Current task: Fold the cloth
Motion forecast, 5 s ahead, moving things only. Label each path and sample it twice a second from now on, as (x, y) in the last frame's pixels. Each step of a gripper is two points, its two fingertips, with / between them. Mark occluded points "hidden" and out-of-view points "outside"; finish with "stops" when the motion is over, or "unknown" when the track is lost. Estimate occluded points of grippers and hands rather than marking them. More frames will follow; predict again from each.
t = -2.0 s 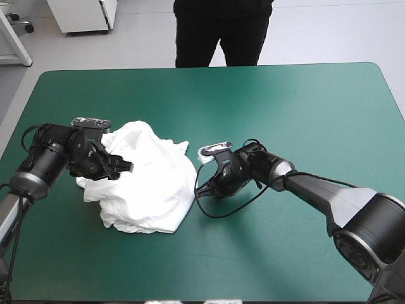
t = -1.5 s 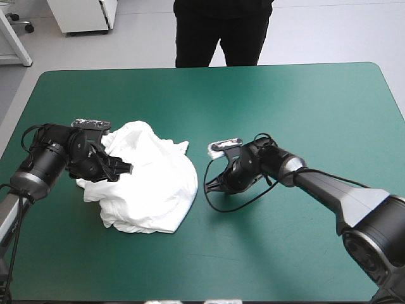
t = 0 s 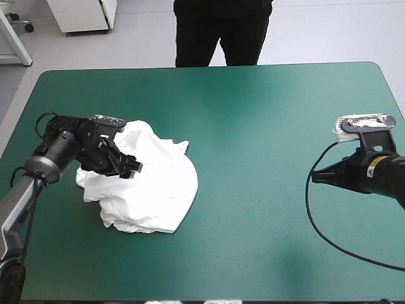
white T-shirt: (139, 179) (163, 192) (186, 204) (210, 216) (222, 223) stops
left gripper: (129, 176)/(134, 158) (157, 185)/(161, 172) (185, 194)/(188, 186) (213, 203)/(215, 200) (224, 210)/(227, 205) (219, 188)/(230, 175) (177, 157)/(189, 139) (166, 161)/(176, 142) (177, 184)/(186, 166) (180, 193)/(190, 176) (179, 190)/(184, 182)
right gripper: (346, 183)/(344, 159) (348, 182)/(346, 158) (349, 180)/(348, 157) (351, 179)/(350, 156) (349, 179)/(349, 156) (348, 180)/(347, 157) (347, 180)/(347, 157) (347, 180)/(347, 157) (347, 180)/(347, 157) (347, 180)/(347, 157) (322, 183)/(321, 157)

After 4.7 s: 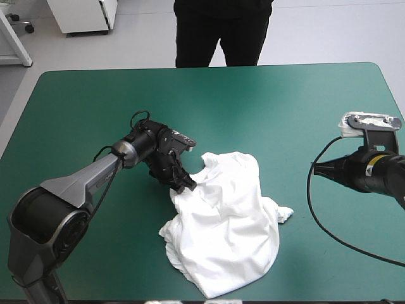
white T-shirt: (223, 224) (223, 224) (223, 224) (223, 224) (221, 219) (214, 207) (193, 115) (190, 126) (191, 161) (198, 187) (205, 195)
left gripper: (179, 193)/(190, 176) (179, 189)/(182, 185) (179, 189)/(182, 186) (179, 189)/(182, 186) (169, 177)/(171, 174) (141, 143)/(143, 140) (71, 50)/(73, 46) (59, 50)/(61, 45) (62, 73)/(64, 68) (94, 104)/(96, 100) (137, 131)/(139, 127)
right gripper: (347, 180)/(347, 157) (310, 184)/(308, 158) (297, 196)/(295, 174) (284, 209)/(281, 190) (279, 204)/(276, 191) (286, 171)/(285, 167) (320, 80)/(320, 76) (323, 85)/(323, 80) (318, 113)/(318, 108) (304, 132)/(304, 127) (289, 138)/(289, 134)

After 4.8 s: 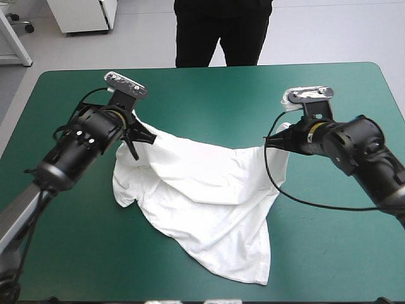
left gripper: (135, 129)/(137, 125) (139, 133)/(140, 130) (139, 136)/(145, 123) (126, 133)/(132, 114) (113, 149)/(118, 129) (128, 163)/(131, 144) (133, 167)/(135, 157) (132, 165)/(134, 161) stops
right gripper: (289, 135)/(288, 131) (290, 141)/(290, 137) (289, 141)/(287, 127) (289, 132)/(289, 112) (297, 129)/(297, 107) (297, 129)/(297, 107) (292, 129)/(292, 108) (266, 176)/(262, 153) (252, 238)/(245, 213) (252, 274)/(247, 248) (252, 282)/(247, 258)

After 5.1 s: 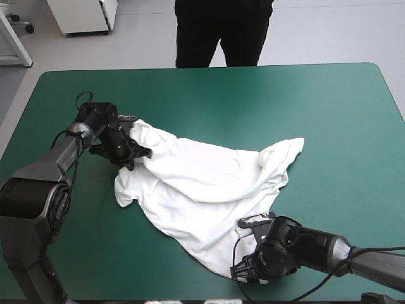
white T-shirt: (206, 194) (204, 191) (198, 175) (193, 137) (202, 109) (202, 123) (207, 179) (207, 181) stops
left gripper: (132, 165)/(134, 161) (129, 163)/(131, 160) (116, 147)/(117, 144) (85, 98)/(87, 94) outside (31, 49)/(33, 44) (102, 97)/(103, 93) (123, 104)/(124, 100) (134, 116)/(135, 112) (122, 113)/(125, 96) (102, 124)/(107, 100)
right gripper: (252, 282)/(247, 260) (251, 260)/(250, 256) (263, 208)/(262, 205) (307, 109)/(307, 104) (367, 43)/(368, 38) (381, 25)/(383, 20) (315, 97)/(315, 93) (295, 109)/(295, 105) (296, 116)/(296, 112) (299, 112)/(298, 96) (306, 109)/(307, 87)

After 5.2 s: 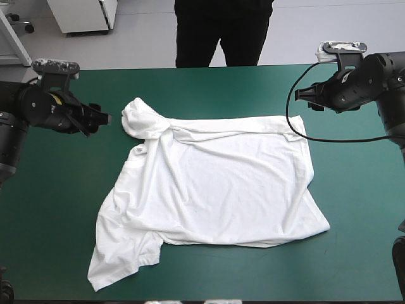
white T-shirt: (209, 183) (209, 183) (209, 183) (208, 183) (177, 178) (147, 167) (135, 161) stops
left gripper: (93, 131)/(97, 106) (113, 181)/(117, 160) (127, 189)/(130, 170) (122, 189)/(123, 185) (81, 162)/(83, 159) (58, 133)/(60, 130) (61, 117)/(63, 111) (78, 117)/(79, 98) (115, 124)/(118, 102) (147, 173)/(155, 152) (180, 223)/(193, 203)
right gripper: (311, 108)/(312, 85) (311, 108)/(312, 85) (311, 108)/(312, 85) (311, 108)/(313, 85) (312, 109)/(313, 86) (304, 109)/(307, 86) (301, 108)/(305, 85) (301, 108)/(305, 85) (303, 110)/(307, 86) stops

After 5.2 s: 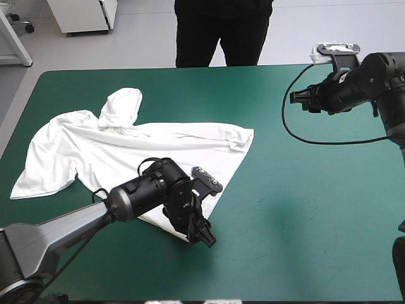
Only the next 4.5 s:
white T-shirt: (133, 161) (133, 161) (133, 161) (133, 161) (133, 161) (133, 161) (133, 161) (127, 151) (136, 132) (198, 86)
left gripper: (193, 244)/(208, 224) (188, 243)/(204, 227) (185, 239)/(196, 230) (185, 235)/(188, 232) (185, 235)/(188, 232) (185, 235)/(188, 232) (185, 235)/(188, 232) (158, 194)/(161, 191) (125, 101)/(128, 98) (114, 30)/(116, 25)
right gripper: (304, 110)/(309, 87) (305, 110)/(309, 87) (302, 111)/(307, 88) (282, 119)/(284, 97) (251, 134)/(249, 116) (243, 139)/(242, 123) (242, 136)/(241, 131) (243, 102)/(242, 99) (267, 71)/(266, 67) (325, 30)/(325, 25)

